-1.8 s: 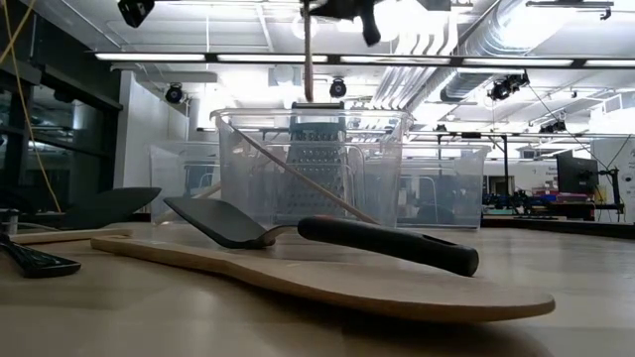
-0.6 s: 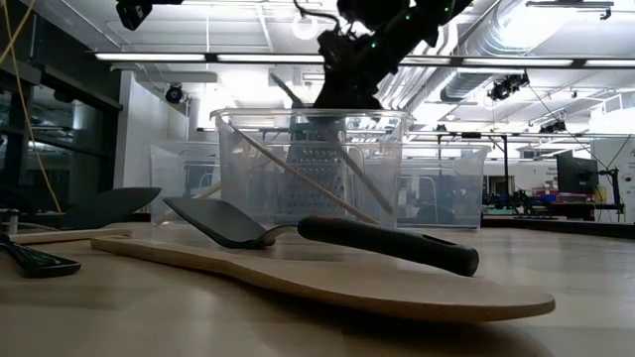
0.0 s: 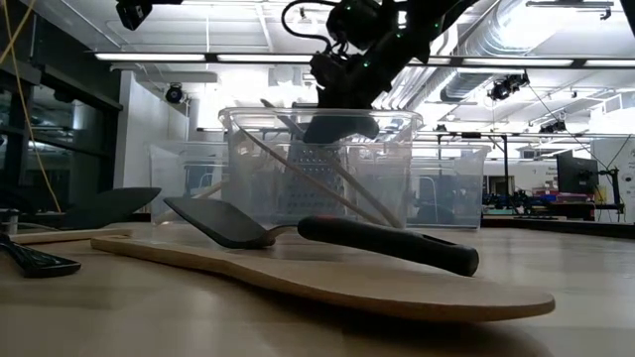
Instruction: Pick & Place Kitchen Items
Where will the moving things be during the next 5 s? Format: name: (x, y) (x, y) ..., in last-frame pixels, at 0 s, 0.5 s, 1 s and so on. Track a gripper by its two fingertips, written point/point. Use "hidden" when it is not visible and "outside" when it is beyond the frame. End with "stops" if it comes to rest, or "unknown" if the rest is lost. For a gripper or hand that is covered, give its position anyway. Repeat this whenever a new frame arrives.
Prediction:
wooden spatula: (332, 164) (327, 171) (322, 177) stops
robot's left gripper: (182, 1)/outside (182, 1)/outside (182, 1)/outside outside (167, 12)/(164, 3) (167, 12)/(164, 3) (161, 12)/(158, 4) (152, 16)/(148, 7) stops
robot's right gripper: (308, 140)/(313, 144) (304, 136)/(315, 147) (313, 98)/(323, 111) (335, 68)/(344, 84) (375, 32)/(383, 53) (386, 5)/(393, 36) (347, 118)/(361, 136) (350, 222)/(378, 236) (340, 235)/(367, 235) (349, 256)/(370, 248) (358, 255)/(367, 252)

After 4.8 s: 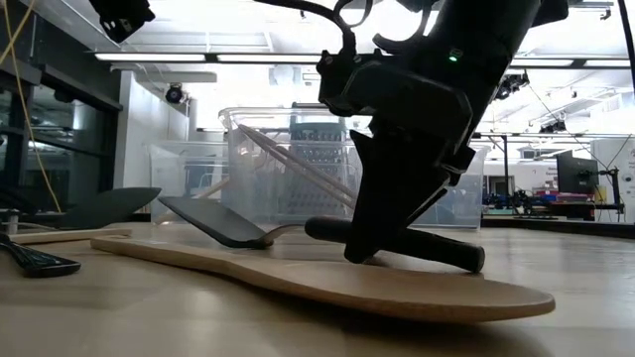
black-handled spatula: (320, 231) (305, 228) (293, 220) (287, 210) (284, 179) (283, 102) (315, 30) (345, 4) (354, 7) (357, 4) (364, 1)
robot's left gripper: (152, 17)/(148, 8) (152, 17)/(148, 7) (151, 16)/(147, 6) (151, 15)/(147, 6) (151, 15)/(147, 6) (151, 15)/(147, 6) (151, 15)/(147, 6) (155, 12)/(151, 2) outside outside outside
robot's right gripper: (355, 256)/(369, 250) (356, 254)/(365, 254) (336, 243)/(347, 247) (332, 229)/(343, 234) (326, 225)/(337, 230) (301, 149)/(313, 161) (300, 23)/(310, 39) outside/(316, 9) (303, 19)/(314, 31) (292, 14)/(302, 24) outside

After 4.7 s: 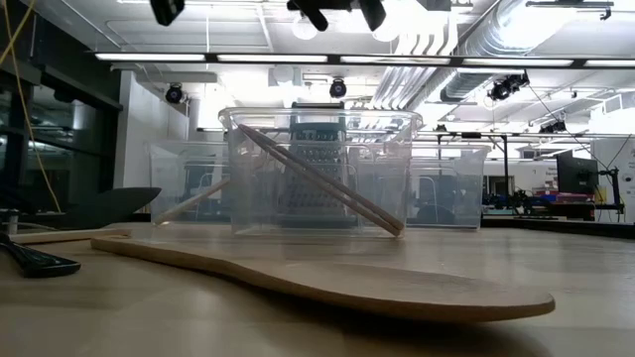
black-handled spatula: (357, 1) (368, 1) (378, 1) (389, 1) (389, 1) (387, 1) hidden hidden hidden hidden hidden
robot's right gripper: outside/(290, 3) outside (318, 7)/(325, 14) (316, 4)/(324, 11) (315, 2)/(323, 9) outside outside outside outside stops

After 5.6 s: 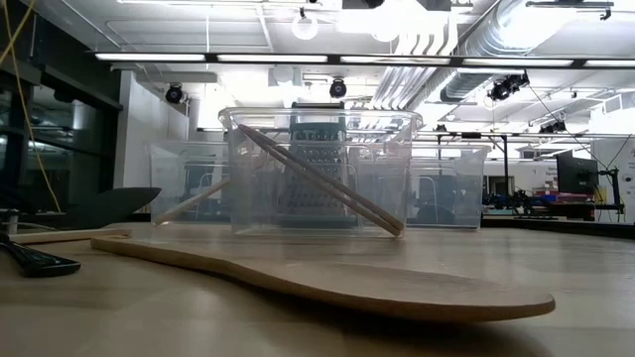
black-handled spatula: hidden (298, 1) (254, 7) (220, 35) (205, 89) (203, 118) (203, 138) (203, 159) (210, 180) stops
robot's left gripper: outside outside outside (216, 23)/(221, 22) (207, 71)/(212, 72) (207, 124)/(212, 125) (205, 137)/(210, 138) (206, 156)/(211, 157) (206, 162)/(212, 164) (204, 142)/(210, 143) (169, 131)/(183, 127)
robot's right gripper: outside outside outside outside/(401, 0) outside/(400, 11) outside/(402, 15) outside/(403, 16) outside/(406, 18) stops

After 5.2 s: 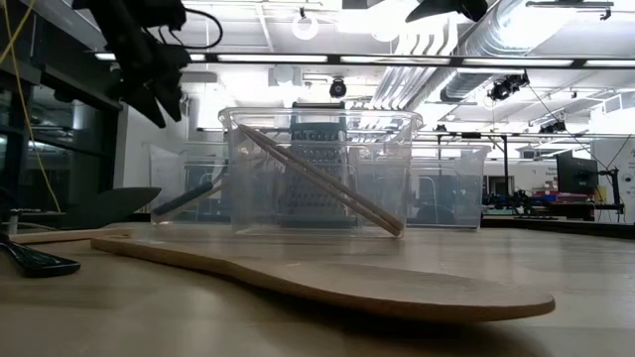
robot's left gripper: (162, 125)/(176, 119) (127, 118)/(144, 106) (85, 118)/(108, 106) (79, 112)/(102, 103) (96, 114)/(101, 97) (85, 118)/(42, 96) (90, 147)/(11, 124) (65, 185)/outside (59, 217)/outside (49, 237)/outside (34, 239)/outside
robot's right gripper: outside/(405, 22) outside/(401, 19) outside/(405, 19) outside/(405, 20) outside/(406, 17) outside/(408, 13) outside/(414, 17) outside/(415, 16) outside/(415, 16) outside/(417, 10) outside/(417, 10)

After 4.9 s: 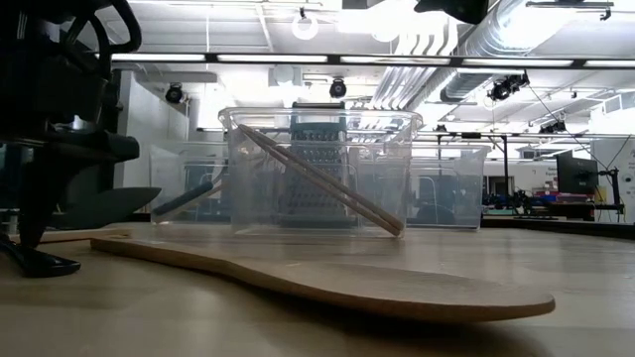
black plastic utensil: (22, 255) (27, 253) (32, 251) (37, 249) (38, 247) (44, 226) (73, 155) (148, 61) (208, 15) hidden hidden
robot's left gripper: (36, 238)/outside (24, 240)/outside (19, 241)/(7, 242) (16, 241)/(3, 242) (16, 233)/(3, 234) (23, 212)/(11, 212) (43, 159)/(32, 158) (171, 52)/(165, 50) outside outside outside
robot's right gripper: outside/(417, 10) outside/(417, 10) outside/(417, 10) outside/(417, 10) outside/(418, 8) outside/(418, 8) outside/(417, 7) outside outside outside outside

